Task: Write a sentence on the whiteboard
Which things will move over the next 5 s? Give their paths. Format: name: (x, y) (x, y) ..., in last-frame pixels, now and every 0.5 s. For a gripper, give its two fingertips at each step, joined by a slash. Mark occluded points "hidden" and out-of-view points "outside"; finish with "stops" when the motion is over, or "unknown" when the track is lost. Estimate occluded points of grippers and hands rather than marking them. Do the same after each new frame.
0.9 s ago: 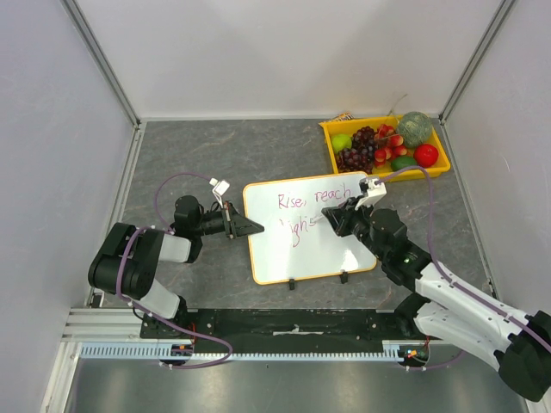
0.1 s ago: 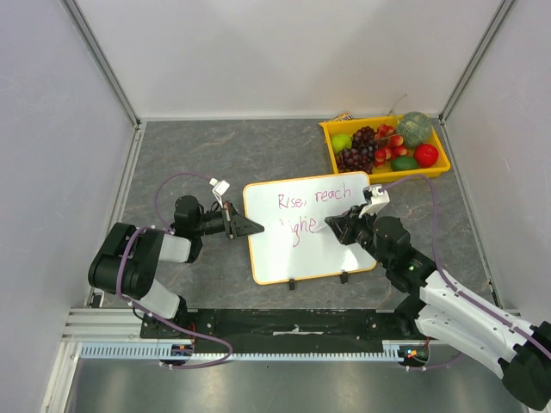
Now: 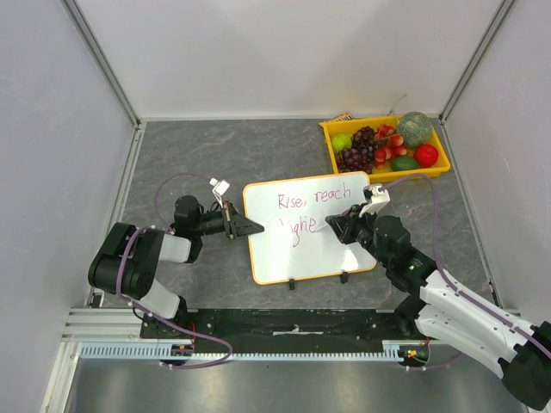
white marker with magenta cap: (343, 218) (346, 211) (347, 207) (347, 209) (348, 212) (348, 214) (348, 212) (350, 211) (352, 209) stops
robot's right gripper: (329, 217)/(330, 217) (333, 210)/(334, 210) (333, 207)/(334, 206) (333, 208)/(335, 207) (334, 212)/(336, 212) (333, 217)/(335, 217) (335, 210)/(336, 210) (336, 207)/(338, 206) (339, 209)/(340, 209) (340, 208)/(341, 207) (343, 209)/(345, 209)

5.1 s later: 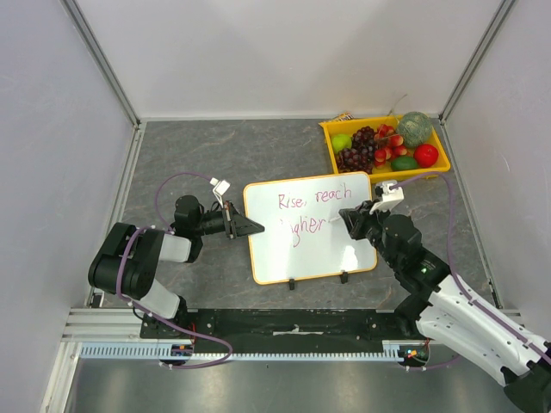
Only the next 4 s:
white marker with magenta cap: (356, 210) (354, 214) (357, 217) (353, 239) (348, 265) (345, 286) (348, 299) stops
robot's left gripper: (263, 229)/(263, 229) (263, 229)/(263, 229) (263, 229)/(263, 229) (258, 230)/(264, 232) (231, 211)/(245, 212) (228, 201)/(244, 202) (233, 203)/(249, 206) (228, 201)/(245, 201) (210, 203)/(230, 200)
robot's right gripper: (342, 210)/(344, 210) (340, 213)/(341, 213) (342, 217)/(344, 217) (341, 238)/(342, 237) (334, 274)/(335, 274) (336, 284)/(340, 286) (333, 278)/(352, 284) (335, 249)/(360, 250) (350, 201)/(383, 198)

